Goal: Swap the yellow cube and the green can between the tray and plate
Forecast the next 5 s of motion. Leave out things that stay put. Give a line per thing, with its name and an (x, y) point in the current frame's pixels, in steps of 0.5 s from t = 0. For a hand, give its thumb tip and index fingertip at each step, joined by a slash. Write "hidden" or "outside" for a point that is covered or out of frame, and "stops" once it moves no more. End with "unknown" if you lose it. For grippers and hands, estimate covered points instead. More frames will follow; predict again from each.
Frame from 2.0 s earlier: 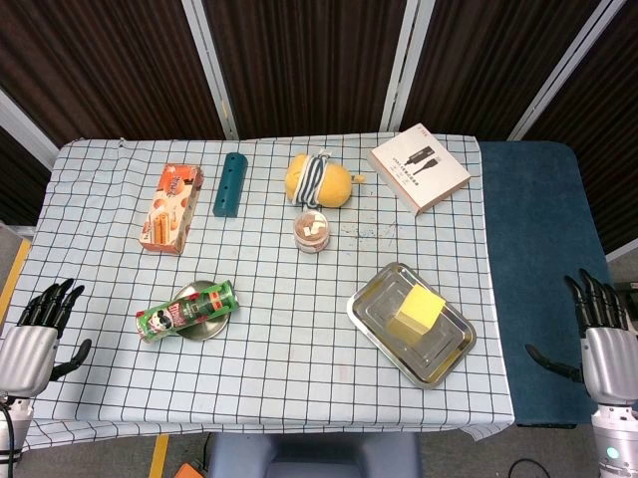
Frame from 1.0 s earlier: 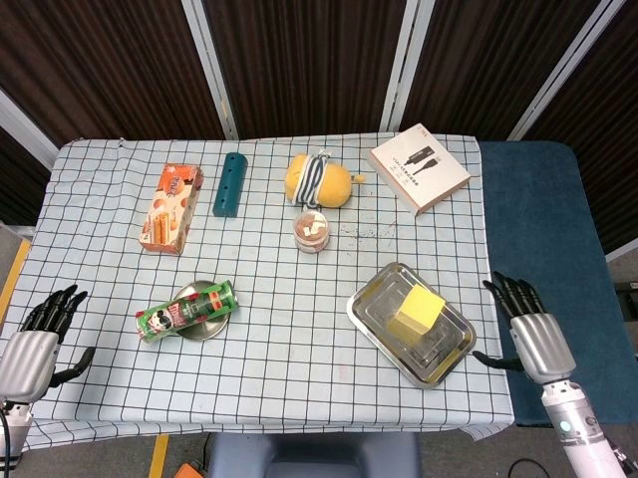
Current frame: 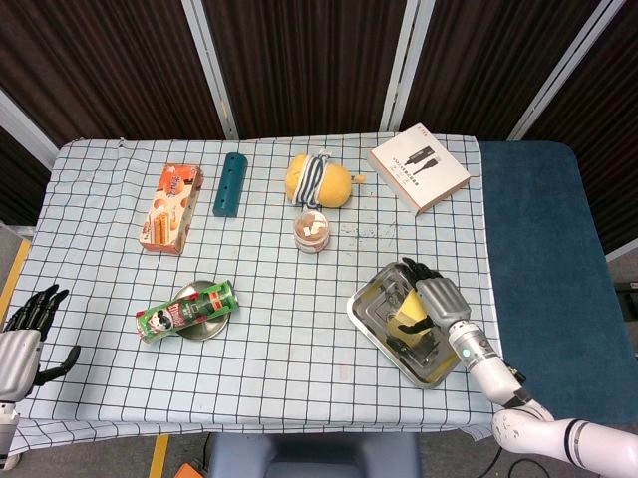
yellow cube: (420, 310) (422, 310) (393, 301) (345, 283) (308, 271) (285, 273) (300, 277) stops
left robot hand: (79, 347)/(69, 291) (77, 346)/(66, 290) (76, 347)/(66, 292) (77, 349)/(69, 294) (79, 351)/(72, 296) (82, 354)/(77, 298) (91, 352)/(87, 297) (128, 351)/(131, 296) (187, 355)/(198, 298) (218, 352)/(229, 298) (214, 340)/(223, 286)
right robot hand: (399, 327)/(397, 265) (399, 317)/(405, 282) (369, 306)/(378, 281) (321, 290)/(328, 264) (289, 282)/(290, 246) (274, 293)/(262, 230) (336, 313)/(324, 243) (478, 340)/(490, 268) (516, 341)/(555, 270) (521, 343)/(563, 273) (517, 345)/(557, 274)

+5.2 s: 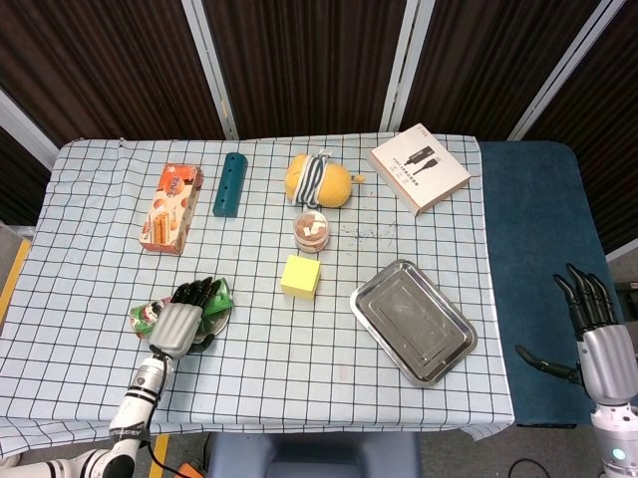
green chips can: (181, 308) (185, 325) (207, 333) (276, 362) (322, 361) (328, 350) stops
left robot hand: (212, 336)/(220, 281) (210, 334)/(220, 282) (237, 339)/(247, 293) (303, 377)/(328, 334) (345, 377)/(376, 342) (337, 368)/(368, 330) (335, 344)/(366, 302) (338, 315)/(370, 273) (322, 302)/(352, 261) (309, 298)/(333, 257) (303, 296)/(324, 255)
right robot hand: (515, 346)/(554, 275) (515, 348)/(552, 276) (515, 348)/(554, 276) (520, 349)/(559, 276) (525, 351)/(566, 276) (521, 352)/(558, 278) (518, 356)/(553, 281) (516, 363)/(548, 285) (514, 366)/(541, 288) (511, 366)/(537, 289) (509, 368)/(534, 289)

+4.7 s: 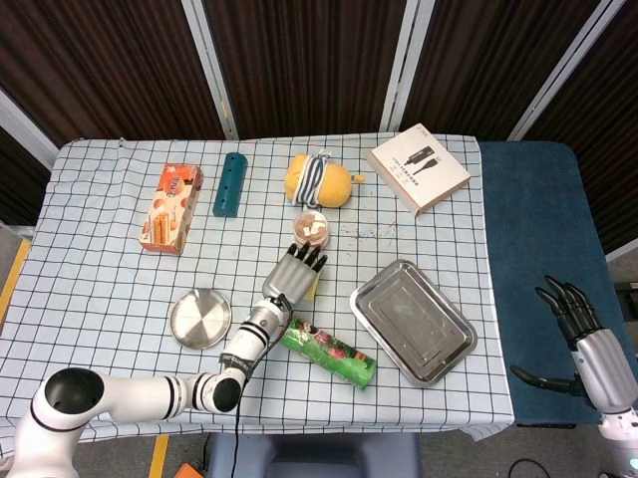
yellow cube: (300, 277) (300, 277) (296, 274) (276, 273) (229, 292) (194, 305) (190, 311) stops
left robot hand: (305, 297)/(326, 256) (302, 296)/(322, 255) (297, 294)/(316, 255) (274, 292)/(292, 250) (224, 311)/(240, 267) (188, 324)/(202, 280) (185, 329)/(198, 287) (180, 331)/(193, 285) (164, 330)/(173, 280) (111, 324)/(99, 269) (92, 337)/(84, 286)
right robot hand: (510, 366)/(535, 289) (508, 368)/(532, 290) (507, 368)/(530, 290) (506, 369)/(528, 290) (504, 369)/(525, 290) (501, 369)/(521, 291) (498, 370)/(516, 293) (497, 370)/(515, 293) (497, 370)/(515, 293) (475, 374)/(480, 297) (409, 366)/(403, 292)

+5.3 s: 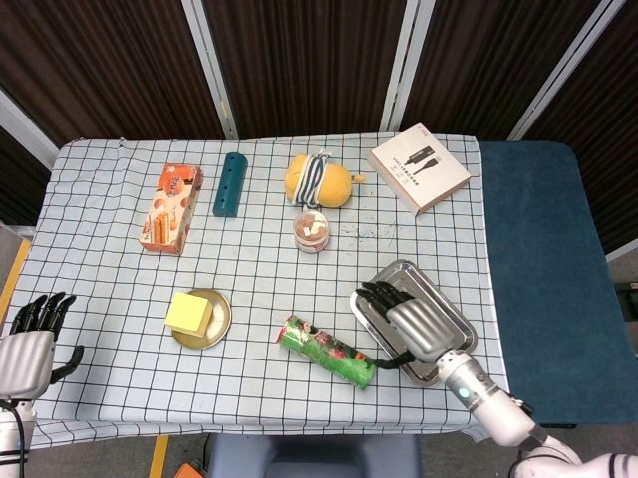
green chips can: (327, 352) (327, 352) (327, 352) (329, 353) (332, 345) (357, 328) (398, 324) (412, 322) (411, 316) stops
left robot hand: (81, 346)/(75, 296) (80, 347)/(75, 300) (79, 347)/(76, 302) (80, 347)/(77, 304) (80, 348)/(77, 304) (81, 350)/(79, 305) (83, 352)/(81, 307) (84, 353)/(83, 308) (83, 353)/(82, 307) (82, 350)/(78, 302) (87, 349)/(81, 298)
right robot hand: (370, 361)/(356, 290) (335, 369)/(317, 302) (316, 371)/(301, 312) (318, 369)/(310, 326) (321, 358)/(315, 322) (345, 339)/(345, 304) (390, 333)/(388, 299) (413, 337)/(409, 289) (424, 338)/(424, 271) (469, 332)/(485, 264) (505, 332)/(536, 264)

